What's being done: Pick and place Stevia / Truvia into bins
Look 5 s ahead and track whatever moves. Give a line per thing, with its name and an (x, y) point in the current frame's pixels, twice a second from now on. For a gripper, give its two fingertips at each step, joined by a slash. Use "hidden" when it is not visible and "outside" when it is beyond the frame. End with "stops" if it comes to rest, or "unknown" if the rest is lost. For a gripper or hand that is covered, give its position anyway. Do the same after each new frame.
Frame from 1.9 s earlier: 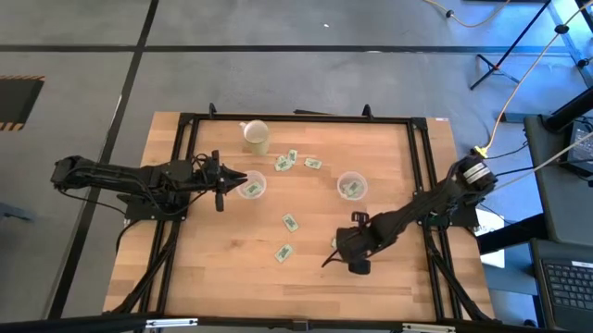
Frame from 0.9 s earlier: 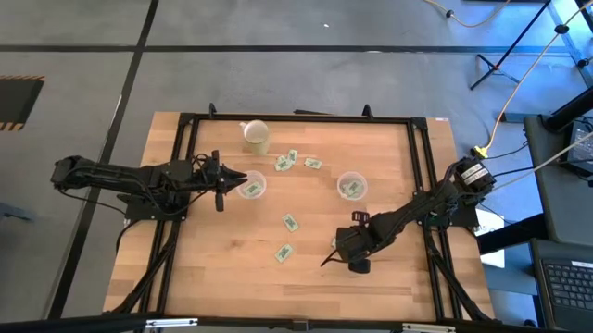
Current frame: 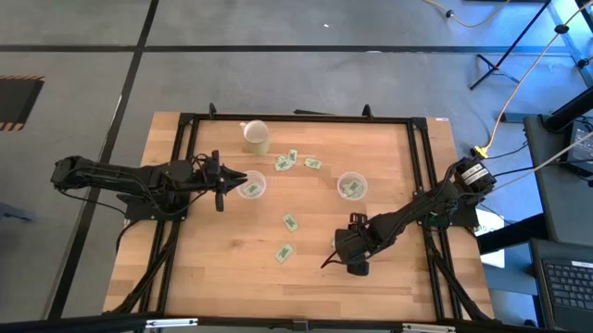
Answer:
green sweetener packet: (340, 243) (340, 243) (339, 243) (339, 243) (339, 244) (337, 246) (337, 247) (338, 245) hidden hidden (349, 191)
robot's right gripper: (348, 254)/(349, 240) (350, 250)/(351, 240) (350, 250)/(351, 241) (350, 249)/(349, 240) (349, 247)/(349, 242) (348, 246)/(348, 243) (349, 246)/(349, 243) (349, 244)/(349, 244) (355, 207)/(355, 207) (363, 187)/(363, 187) (360, 190)/(361, 189)

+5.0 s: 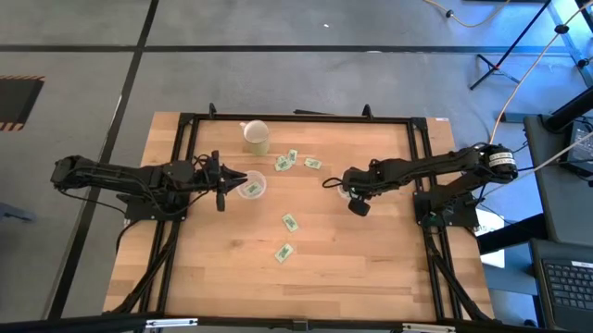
robot's left gripper: (247, 176)/(248, 179) (247, 174)/(248, 177) (261, 189)/(261, 194) (284, 205)/(283, 212) (288, 215)/(287, 221) (288, 217)/(287, 222) (286, 219)/(286, 220) (277, 208)/(277, 209) (256, 182)/(256, 182) (251, 186)/(251, 187) (259, 185)/(260, 190)
robot's right gripper: (360, 190)/(361, 189) (354, 185)/(359, 177) (352, 195)/(356, 185) (350, 188)/(355, 178) stops

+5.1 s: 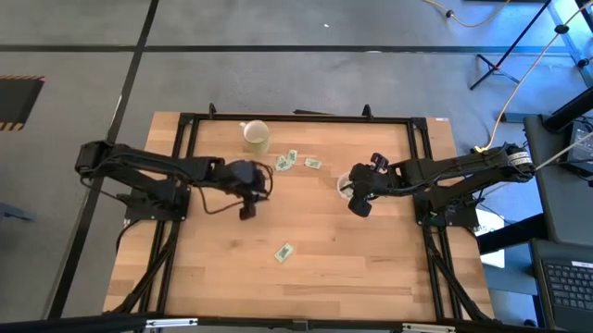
green sweetener packet: (284, 253) (284, 253) (284, 253) (284, 253) (284, 253) (284, 253) (284, 252) (281, 242) (278, 233) hidden hidden
robot's left gripper: (268, 195)/(268, 200) (278, 236)/(276, 241) (276, 252)/(272, 257) (278, 253)/(273, 259) (280, 253)/(275, 258) (282, 257)/(278, 262) (280, 256)/(278, 259) (279, 257)/(279, 258) (278, 246)/(278, 246) (263, 199)/(263, 199) (258, 188)/(258, 188)

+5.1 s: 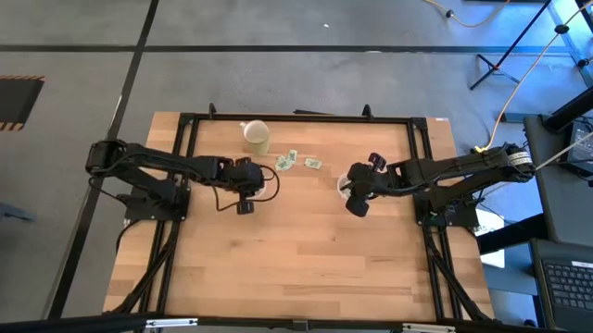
robot's left gripper: (258, 190)/(258, 190) (255, 187)/(255, 187) (257, 180)/(257, 183) (244, 162)/(245, 166) (232, 155)/(233, 158) stops
robot's right gripper: (347, 187)/(352, 178) (347, 187)/(352, 178) (342, 186)/(346, 176) (324, 170)/(327, 160) (319, 166)/(321, 158) (315, 167)/(318, 159) (315, 166)/(318, 159) (315, 169)/(319, 161) (316, 172)/(319, 165) (317, 170)/(318, 168) (322, 167)/(323, 167)

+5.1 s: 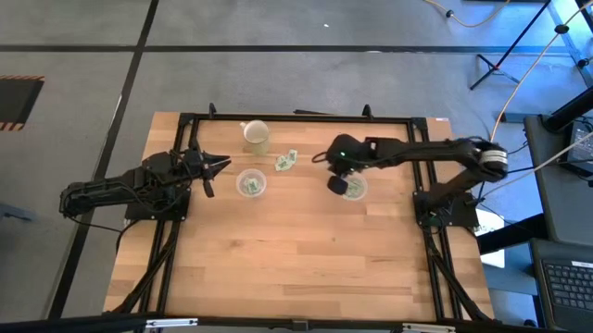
robot's left gripper: (230, 158)/(231, 161) (230, 157)/(231, 160) (230, 157)/(231, 160) (229, 154)/(230, 157) (242, 162)/(243, 165) (279, 159)/(280, 167) (284, 165)/(285, 171) stops
robot's right gripper: (328, 170)/(328, 170) (358, 183)/(358, 183) (359, 189)/(359, 189) (353, 189)/(357, 183) (352, 176)/(355, 169) stops

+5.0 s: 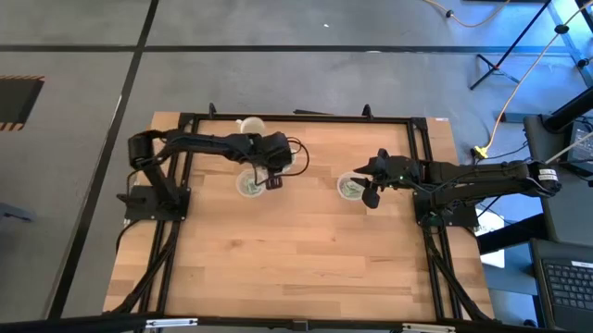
robot's left gripper: (284, 167)/(284, 167) (257, 183)/(257, 183) (251, 186)/(251, 187) (253, 181)/(254, 184) (277, 162)/(278, 166) (282, 166)/(282, 172) (283, 164)/(283, 168) (283, 168)/(283, 170) (281, 167)/(281, 167) (268, 172)/(268, 172) (257, 185)/(257, 185)

